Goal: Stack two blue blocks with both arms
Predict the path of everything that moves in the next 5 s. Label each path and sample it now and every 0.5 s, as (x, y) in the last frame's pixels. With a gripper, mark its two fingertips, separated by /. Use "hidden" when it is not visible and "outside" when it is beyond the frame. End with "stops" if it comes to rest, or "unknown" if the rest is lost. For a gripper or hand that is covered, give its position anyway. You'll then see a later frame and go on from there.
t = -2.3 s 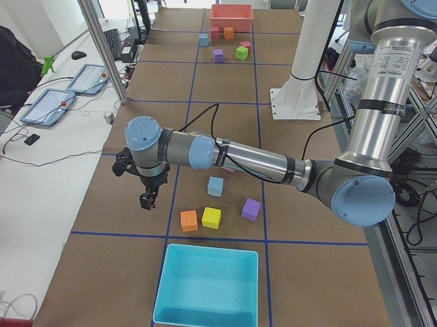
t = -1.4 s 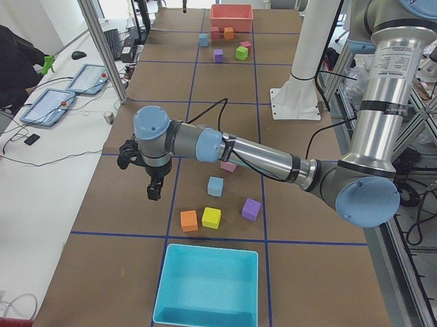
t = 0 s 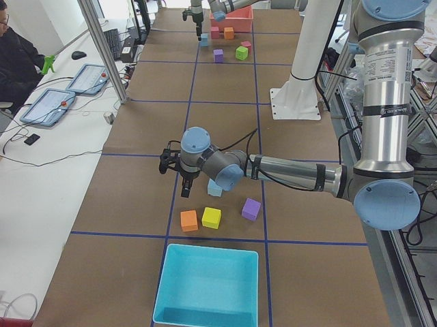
robot's left gripper: (185, 194)/(189, 174) (187, 192)/(191, 172) (187, 191)/(191, 171) (187, 190)/(191, 170) (187, 189)/(191, 169) (187, 189)/(191, 169) (187, 188)/(191, 168) (187, 188)/(191, 168) (187, 188)/(191, 168) (191, 188)/(194, 169) (197, 186)/(199, 168)
robot's right gripper: (200, 41)/(201, 35) (202, 41)/(202, 35) (205, 40)/(205, 34) (205, 41)/(205, 34) (205, 41)/(204, 35) (204, 42)/(204, 36) (204, 43)/(204, 37) (204, 43)/(204, 38) (202, 43)/(202, 39) (195, 41)/(195, 37) (199, 47)/(201, 43)

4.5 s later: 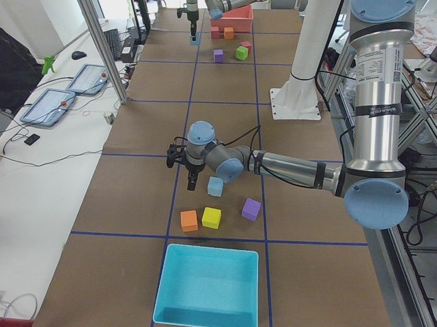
light blue block: (195, 39) (200, 45) (209, 56) (218, 66) (220, 74) (222, 82) (222, 89) (220, 94) (217, 99) stops
robot's left gripper: (190, 188)/(194, 169) (196, 186)/(199, 168) (202, 186)/(205, 170) (208, 193)/(211, 177) (210, 193)/(214, 177) (212, 193)/(215, 177) (213, 193)/(216, 177) (213, 193)/(217, 177) (214, 194)/(217, 179) stops
robot's right gripper: (195, 41)/(196, 38) (198, 46)/(200, 43) (208, 57)/(210, 53) (219, 68)/(221, 64) (225, 77)/(226, 73) (224, 85)/(226, 80) (221, 93)/(223, 88) (219, 97)/(220, 92) (218, 99)/(219, 94) (217, 99)/(219, 91) (209, 90)/(211, 81)

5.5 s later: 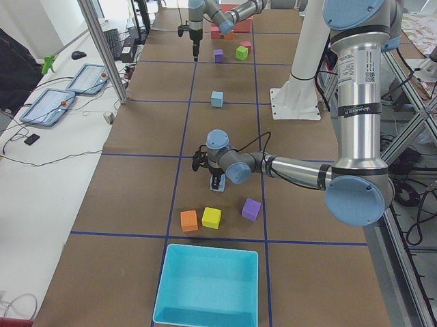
light blue block: (218, 182) (210, 148) (209, 123) (210, 103) (211, 87) (208, 84) (210, 86) (213, 88) stops
robot's left gripper: (216, 188)/(219, 178) (212, 162)/(214, 152) (204, 113)/(205, 104) (211, 94)/(210, 86) (211, 92)/(210, 84) (208, 90)/(208, 83) (210, 93)/(211, 86) (214, 94)/(214, 87) (215, 94)/(215, 87) (216, 96)/(216, 89) (216, 95)/(217, 85)
robot's right gripper: (197, 62)/(198, 56) (196, 38)/(195, 31) (198, 25)/(196, 19) (196, 14)/(195, 8) (196, 9)/(195, 3) stops

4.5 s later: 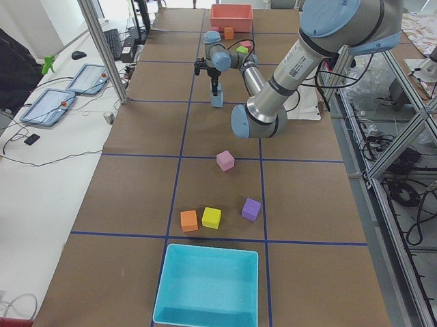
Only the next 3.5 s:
robot's left gripper: (216, 96)/(216, 89) (216, 95)/(217, 85) (213, 90)/(214, 78) (185, 104)/(190, 90) (161, 158)/(171, 140) (153, 204)/(165, 182) (152, 217)/(164, 194) (153, 218)/(165, 195)

